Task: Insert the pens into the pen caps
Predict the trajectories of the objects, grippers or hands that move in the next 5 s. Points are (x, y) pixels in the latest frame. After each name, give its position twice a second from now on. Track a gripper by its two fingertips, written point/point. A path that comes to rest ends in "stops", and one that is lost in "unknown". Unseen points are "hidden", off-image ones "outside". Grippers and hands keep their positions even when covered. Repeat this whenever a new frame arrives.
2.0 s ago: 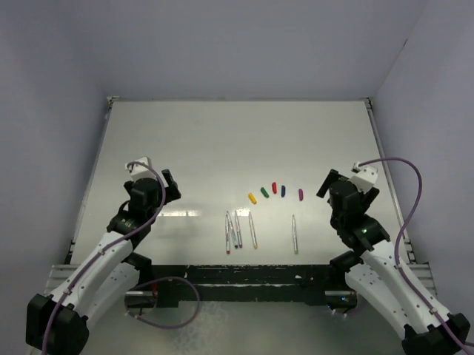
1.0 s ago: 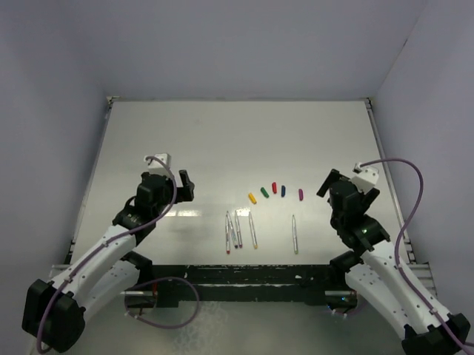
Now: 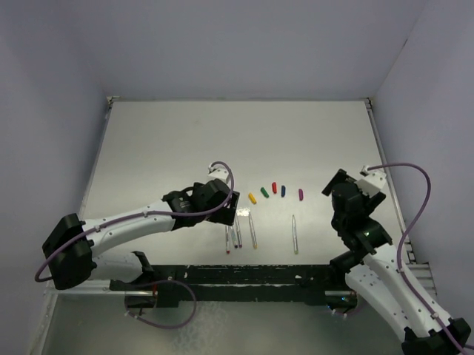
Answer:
robot's left gripper: (208, 209)/(233, 216) (219, 218)/(222, 219) (216, 226)/(227, 228) (218, 230)/(228, 233) (218, 234)/(228, 237) (216, 236)/(227, 239) (210, 241)/(219, 243) (211, 239)/(217, 241) (214, 237)/(220, 239) (213, 238)/(219, 240) (218, 240)/(218, 240)

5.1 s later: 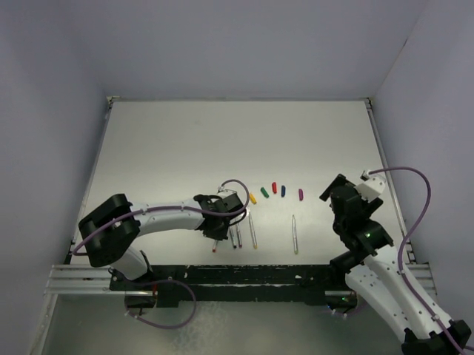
white pen with red end: (220, 233) (210, 233) hidden hidden hidden (244, 209) (244, 212) (243, 213) (243, 213) stops
robot's left gripper: (218, 240)/(218, 240) (208, 234)/(208, 234) (219, 211)/(219, 211) (235, 208)/(235, 208) (245, 209)/(245, 209) (244, 214)/(244, 214) (243, 217)/(243, 217) (243, 218)/(243, 218) (242, 217)/(242, 217) stops
robot's right gripper: (332, 187)/(356, 202) (320, 188)/(345, 197) (299, 175)/(312, 177) (278, 178)/(288, 177) (272, 179)/(279, 178) (270, 182)/(277, 181) (270, 183)/(277, 182) (271, 184)/(277, 183) (270, 186)/(275, 185) (274, 186)/(274, 186) (275, 183)/(275, 183)

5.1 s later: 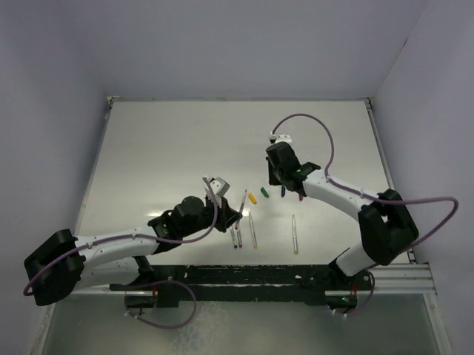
white pen with red end: (241, 209) (252, 207) (259, 202) (259, 197) (258, 195) (259, 195) (259, 195) (259, 194) (257, 192) (255, 190) (253, 189)
red pen cap: hidden (268, 164) (266, 162) (263, 161) (260, 164) (260, 166) (259, 167) (258, 169) (256, 174) stops
robot's left gripper: (241, 214)/(241, 214) (252, 212)/(252, 212) (260, 208)/(260, 208) (260, 202)/(260, 202) (260, 200)/(260, 200) (260, 200)/(260, 200) (260, 200)/(260, 200) (260, 200)/(260, 200) (258, 196)/(258, 196) (255, 193)/(255, 193) (254, 190)/(254, 190)
robot's right gripper: (274, 176)/(274, 176) (268, 164)/(268, 164) (268, 157)/(268, 157) (263, 159)/(264, 159) (261, 162)/(261, 162) (261, 163)/(261, 163) (260, 163)/(261, 163) (259, 166)/(259, 166) (256, 172)/(256, 172) stops

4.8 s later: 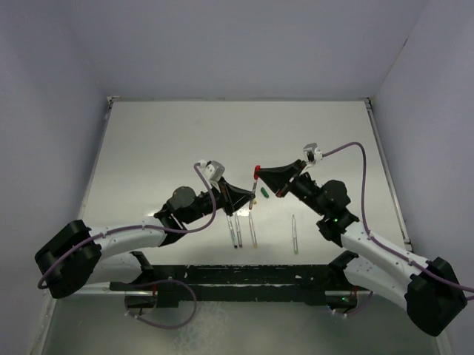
white pen with red end: (253, 189) (252, 188) (243, 177) (220, 163) (213, 170) (211, 177) stops
red pen cap: (256, 172) (254, 172) (242, 160) (218, 146) (211, 154) (210, 163) (216, 163) stops
robot's left gripper: (253, 191)/(253, 191) (253, 191)/(253, 191) (244, 175)/(244, 175) (220, 167)/(220, 167) (214, 172)/(214, 172) (210, 180)/(211, 180) (209, 178)/(215, 177) (205, 174)/(214, 173) (216, 213)/(225, 214) (220, 226)/(230, 228) (223, 225)/(233, 227)
robot's right gripper: (256, 173)/(256, 173) (252, 173)/(253, 173) (246, 182)/(254, 178) (257, 170)/(279, 166) (263, 179)/(286, 177) (263, 183)/(287, 181) (263, 184)/(287, 182) (264, 184)/(287, 183) (269, 189)/(293, 189) stops

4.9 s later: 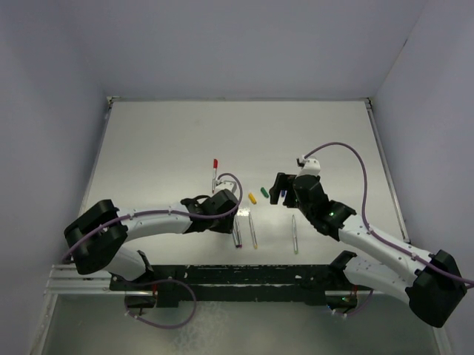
white pen with blue end: (233, 229) (231, 229) (224, 231) (221, 232) (221, 232) (221, 232) (222, 229) (221, 223) (226, 214) (236, 209) (240, 209)
robot's left gripper: (223, 225)/(233, 227) (226, 225)/(236, 226) (219, 229)/(227, 231) (220, 231)/(227, 234) (216, 235)/(223, 238) (219, 235)/(220, 235) (221, 234)/(221, 234) (214, 230)/(214, 230) (226, 215)/(226, 215) (237, 212)/(237, 212) (240, 212)/(240, 212)
robot's right gripper: (271, 190)/(294, 191) (271, 190)/(294, 191) (271, 190)/(294, 191) (271, 189)/(294, 191) (271, 189)/(295, 191) (271, 189)/(295, 191) (272, 190)/(295, 192) (280, 188)/(301, 190) stops

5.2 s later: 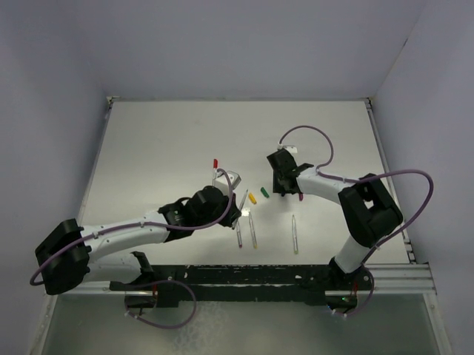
white pen with blue end: (240, 209) (240, 211) (240, 210) (247, 206) (258, 200) (264, 197) stops
blue pen cap: (283, 191) (282, 190) (282, 189) (280, 181) (274, 170) (271, 163) (271, 163) (270, 166) (269, 167) stops
robot's left gripper: (240, 213)/(240, 213) (240, 214)/(240, 214) (240, 214)/(240, 214) (247, 207)/(247, 207) (260, 203)/(260, 203) (264, 201)/(264, 201) stops
robot's right gripper: (279, 188)/(286, 188) (280, 188)/(285, 188) (281, 186)/(284, 187) (280, 166)/(281, 166) (273, 166)/(274, 166) (272, 158)/(273, 158) (271, 158)/(272, 158) (270, 161)/(271, 161) (270, 163)/(271, 163) stops

